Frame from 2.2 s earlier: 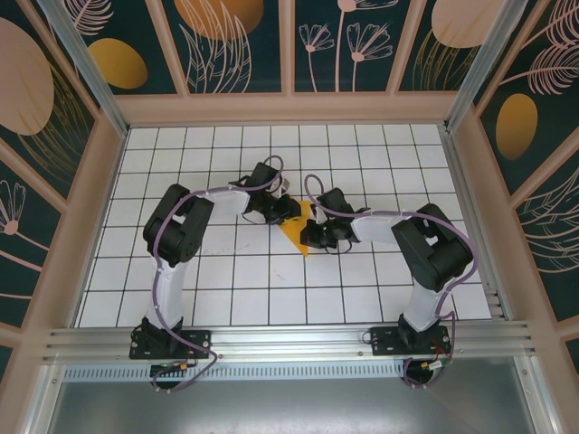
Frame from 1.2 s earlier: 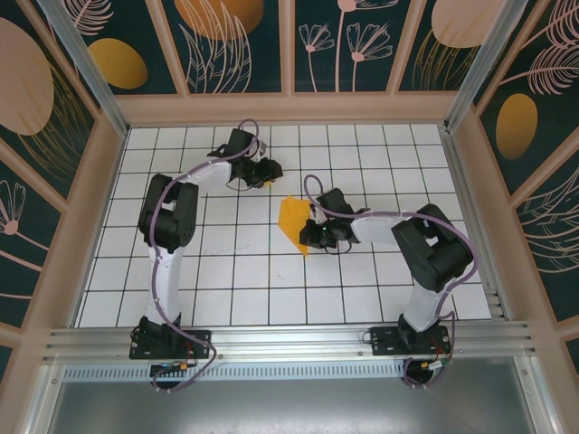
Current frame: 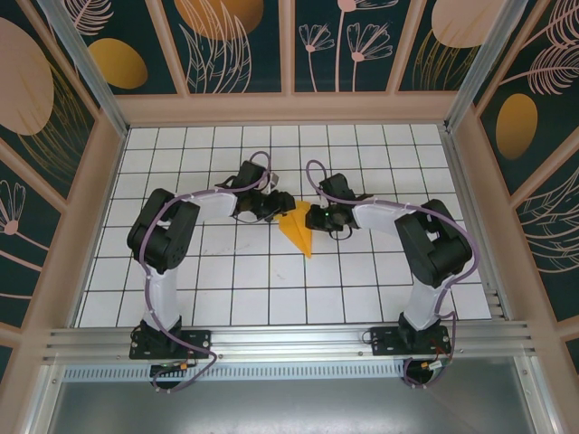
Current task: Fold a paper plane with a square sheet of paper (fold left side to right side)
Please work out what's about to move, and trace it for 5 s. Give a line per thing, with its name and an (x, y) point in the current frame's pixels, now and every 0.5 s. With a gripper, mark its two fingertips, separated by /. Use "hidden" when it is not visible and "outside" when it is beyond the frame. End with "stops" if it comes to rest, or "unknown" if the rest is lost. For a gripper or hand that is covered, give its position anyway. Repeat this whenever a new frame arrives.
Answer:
orange folded paper: (297, 224) (297, 224) (301, 200) (305, 179) (306, 176) (308, 173) (313, 169) (319, 191) (316, 204) (313, 209) (311, 209)
robot's left gripper: (286, 214)/(295, 208) (293, 214)/(301, 209) (300, 206)/(300, 206) (307, 157)/(308, 157) (310, 153)/(310, 153) (310, 156)/(310, 156) (292, 162)/(303, 156) (240, 158)/(257, 153) (219, 160)/(238, 154) (226, 173)/(245, 166) (275, 208)/(290, 201)
robot's right gripper: (308, 223)/(314, 224) (311, 223)/(314, 224) (319, 213)/(333, 217) (326, 200)/(335, 206) (317, 197)/(320, 202) (317, 195)/(317, 197) (318, 192)/(319, 192) (324, 209)/(326, 209) (315, 222)/(319, 221) (304, 225)/(323, 222) (348, 214)/(366, 223)

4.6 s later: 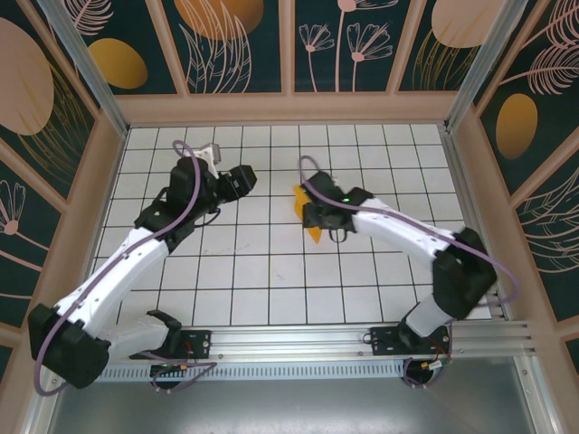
orange folded paper: (312, 209) (311, 209) (312, 212) (314, 215) (315, 218) (316, 221) (316, 224) stops
robot's left gripper: (234, 179)/(252, 172) (283, 212)/(297, 205) (300, 217)/(312, 211) (309, 216)/(315, 213) (310, 227)/(310, 227) (312, 229)/(312, 229) (312, 230)/(312, 230) (295, 227)/(306, 227) (297, 217)/(311, 223) (295, 230)/(310, 237) (307, 243)/(323, 253)
robot's right gripper: (311, 217)/(331, 217) (351, 214)/(367, 223) (354, 212)/(369, 222) (353, 214)/(368, 225) (343, 211)/(355, 221) (328, 204)/(336, 212) (324, 208)/(327, 211) (328, 215)/(328, 215) (326, 216)/(326, 216) stops

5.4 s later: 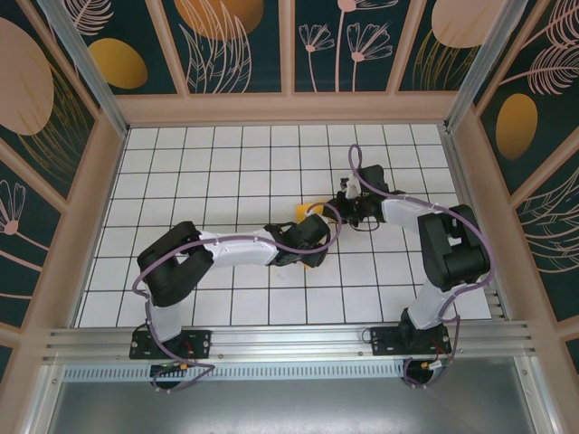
orange folded paper: (313, 229) (313, 230) (314, 230) (318, 231) (322, 230) (325, 229) (327, 225) stops
robot's left gripper: (304, 244)/(319, 252) (306, 246)/(316, 251) (308, 248)/(313, 251) (313, 250)/(314, 251) (318, 243)/(318, 243) (322, 245)/(322, 245) (323, 240)/(323, 240) stops
robot's right gripper: (321, 214)/(321, 214) (320, 216)/(321, 216) (321, 216)/(322, 216) (333, 197)/(344, 204) (341, 223)/(354, 231) (336, 224)/(348, 232) (332, 223)/(342, 231) (330, 219)/(340, 228) (327, 219)/(337, 227) stops

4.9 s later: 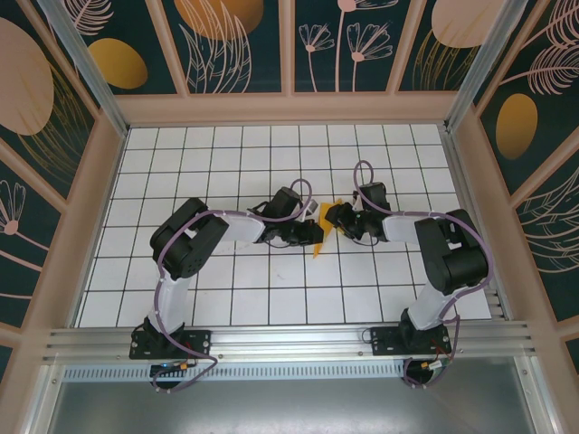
robot's left gripper: (321, 240)/(324, 240) (316, 235)/(322, 234) (314, 226)/(321, 224) (314, 214)/(320, 213) (317, 217)/(322, 216) stops
robot's right gripper: (326, 218)/(334, 225) (326, 218)/(334, 225) (326, 218)/(334, 225) (326, 218)/(334, 225) (326, 218)/(334, 225) (326, 218)/(334, 225) (326, 218)/(334, 225) (334, 208)/(343, 218) (331, 192)/(346, 209) (329, 190)/(344, 207) (326, 188)/(341, 205)

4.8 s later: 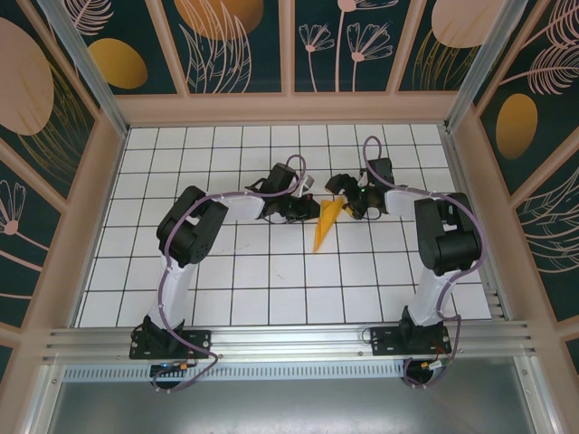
robot's left gripper: (320, 215)/(321, 215) (320, 213)/(321, 213) (320, 215)/(320, 214) (318, 216)/(319, 216) (318, 217)/(319, 217) (318, 217)/(319, 217) (318, 217)/(318, 216) (318, 217)/(318, 217) (317, 216)/(318, 216) (309, 214)/(313, 213) (328, 235)/(331, 235)
robot's right gripper: (327, 189)/(343, 206) (325, 189)/(341, 206) (324, 190)/(341, 206) (323, 190)/(341, 206) (325, 190)/(342, 205) (335, 215)/(335, 216) (330, 216)/(330, 216) stops

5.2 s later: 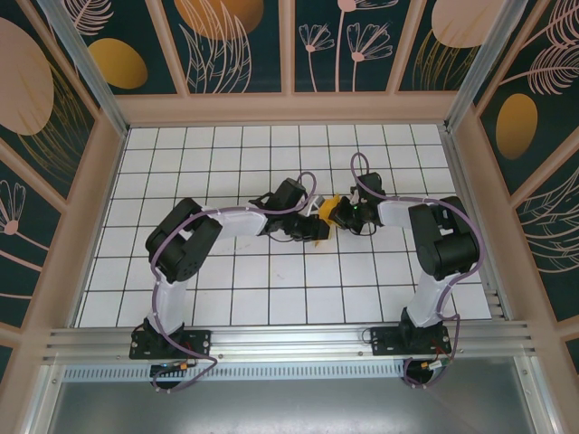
robot's left gripper: (326, 237)/(330, 237) (323, 242)/(326, 241) (321, 245)/(325, 245) (322, 247)/(326, 246) (320, 250)/(324, 250) (315, 259)/(318, 260) (323, 238)/(325, 238) (326, 239)/(328, 239) (322, 245)/(324, 245) stops
robot's right gripper: (330, 219)/(331, 220) (330, 219)/(331, 220) (330, 219)/(331, 220) (330, 219)/(330, 220) (330, 219)/(330, 220) (330, 220)/(330, 220) (330, 220)/(331, 220) (330, 219)/(331, 220) (330, 219)/(330, 219) (335, 208)/(335, 208) (324, 224)/(324, 224)

